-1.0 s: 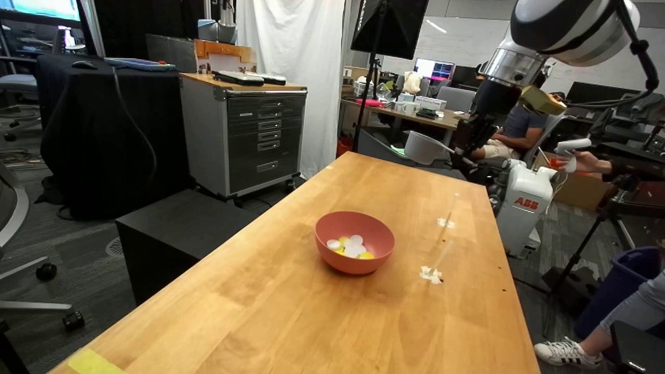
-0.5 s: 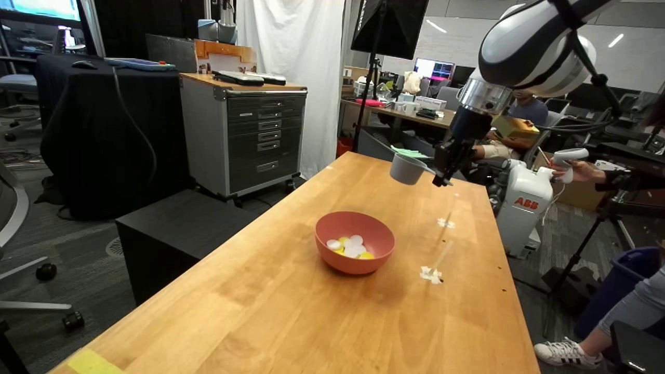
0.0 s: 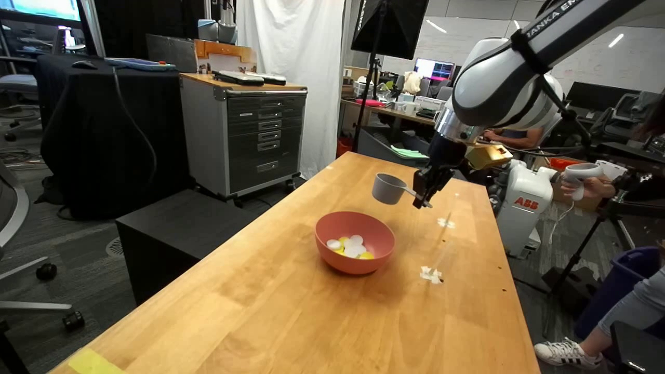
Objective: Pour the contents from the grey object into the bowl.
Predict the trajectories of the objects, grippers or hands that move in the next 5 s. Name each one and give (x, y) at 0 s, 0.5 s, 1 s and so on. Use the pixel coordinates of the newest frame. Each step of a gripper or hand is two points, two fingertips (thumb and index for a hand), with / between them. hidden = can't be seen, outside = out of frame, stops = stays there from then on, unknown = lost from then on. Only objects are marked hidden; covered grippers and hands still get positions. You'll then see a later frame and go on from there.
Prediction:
grey measuring cup: (394, 190) (392, 201) (391, 210) stops
operator's hand: (578, 179)/(562, 185) (581, 179)/(566, 186) (583, 178)/(568, 185) (585, 173)/(569, 179) (619, 142)/(608, 145) (656, 112)/(644, 124) outside outside outside outside outside
gripper: (423, 205)/(418, 207) (418, 222)/(413, 225) (418, 225)/(413, 228) (419, 224)/(410, 229) (421, 218)/(408, 225) (450, 192)/(430, 201) (497, 176)/(478, 184) (549, 181)/(537, 190) (571, 183)/(566, 194) (584, 186)/(582, 197) (585, 186)/(584, 198)

